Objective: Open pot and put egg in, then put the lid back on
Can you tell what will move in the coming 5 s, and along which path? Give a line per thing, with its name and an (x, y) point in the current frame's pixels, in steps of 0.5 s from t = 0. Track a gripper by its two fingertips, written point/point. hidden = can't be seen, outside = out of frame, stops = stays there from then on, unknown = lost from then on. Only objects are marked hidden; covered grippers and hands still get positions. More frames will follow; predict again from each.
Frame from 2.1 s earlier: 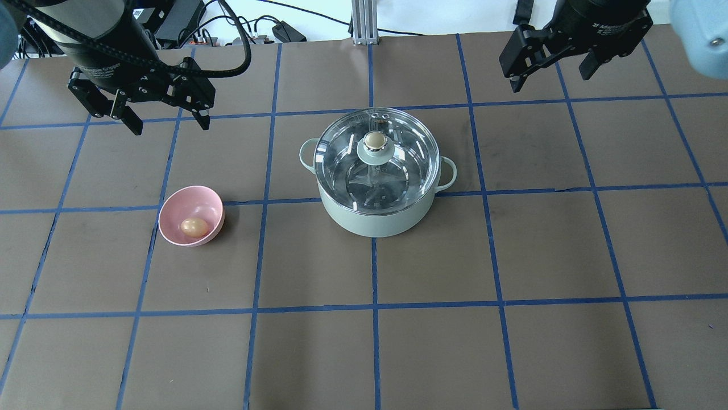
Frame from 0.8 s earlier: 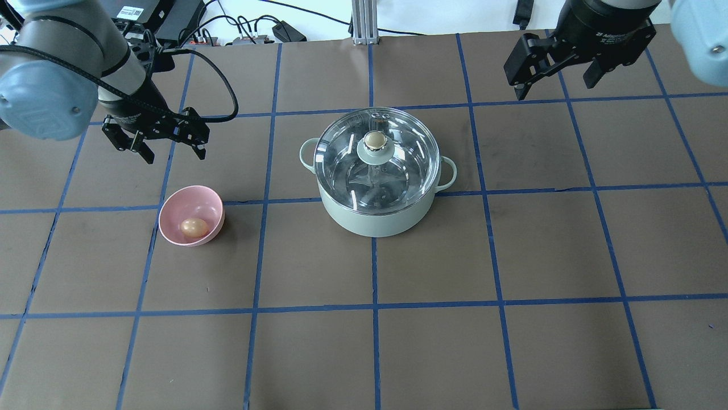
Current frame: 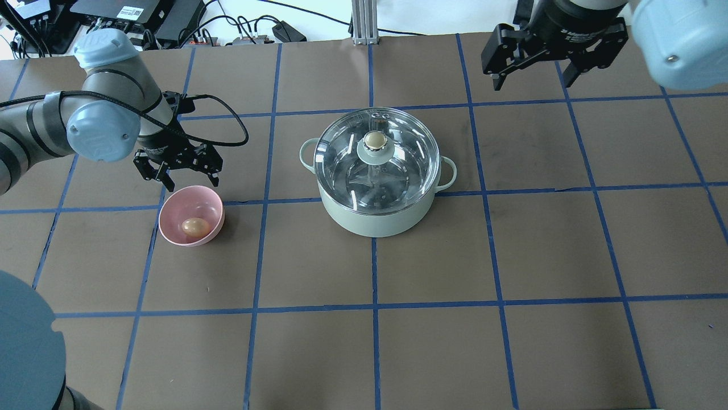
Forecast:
brown egg: (195, 227) (195, 227) (195, 227) (195, 227) (195, 227) (194, 225) (187, 206) (221, 170) (296, 149) (354, 160) (370, 169)
glass pot lid: (377, 161) (377, 161) (377, 161) (377, 161) (376, 160) (376, 156) (412, 136) (484, 116) (541, 105) (568, 102) (572, 102)
robot's left gripper: (175, 189)/(216, 184) (169, 213)/(209, 207) (171, 223)/(211, 217) (176, 229)/(215, 222) (182, 232)/(214, 227) (186, 232)/(212, 228) (175, 213)/(203, 209) (200, 174)/(231, 170) (278, 148)/(310, 144) (345, 161)/(375, 158) (359, 176)/(388, 173)
robot's right gripper: (500, 85)/(564, 82) (420, 91)/(476, 95) (372, 114)/(422, 122) (355, 137)/(402, 143) (362, 144)/(396, 148) (367, 140)/(392, 143) (397, 116)/(424, 117) (474, 96)/(503, 94) (540, 84)/(568, 80) (561, 84)/(589, 78) (570, 84)/(599, 79)

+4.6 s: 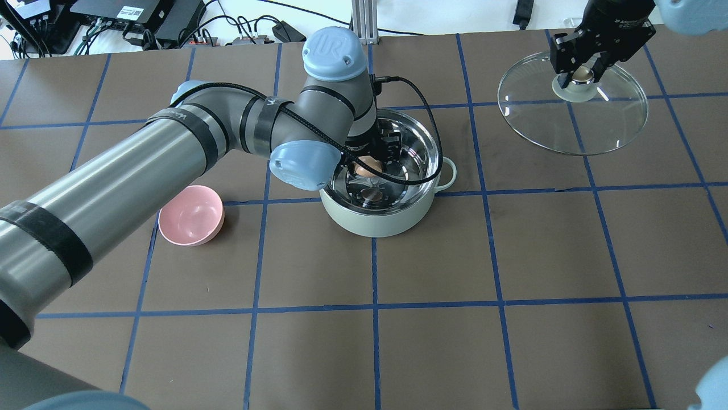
glass pot lid: (573, 102) (571, 102) (569, 101) (565, 99) (552, 97) (490, 109) (415, 133) (381, 149) (373, 157) stops
robot's left gripper: (354, 168)/(383, 165) (359, 177)/(388, 174) (354, 173)/(394, 169) (349, 161)/(394, 156) (298, 153)/(352, 146) (211, 157)/(271, 149) (137, 152)/(201, 143) stops
robot's right gripper: (567, 83)/(595, 78) (570, 83)/(598, 78) (568, 83)/(596, 78) (564, 80)/(592, 77) (550, 76)/(579, 74) (488, 85)/(517, 85) (408, 110)/(436, 113) (365, 131)/(390, 135) (364, 138)/(388, 143) stops

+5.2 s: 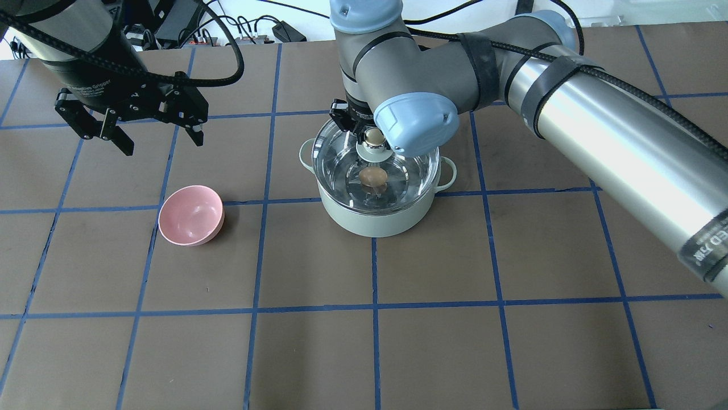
robot's right gripper: (368, 142)/(392, 146) (367, 142)/(392, 147) (365, 141)/(394, 146) (369, 127)/(407, 133) (446, 102)/(495, 100) (509, 99)/(574, 88) (516, 102)/(582, 90) (516, 112)/(581, 100) (524, 108)/(588, 98) (530, 106)/(595, 98) (519, 107)/(582, 100)

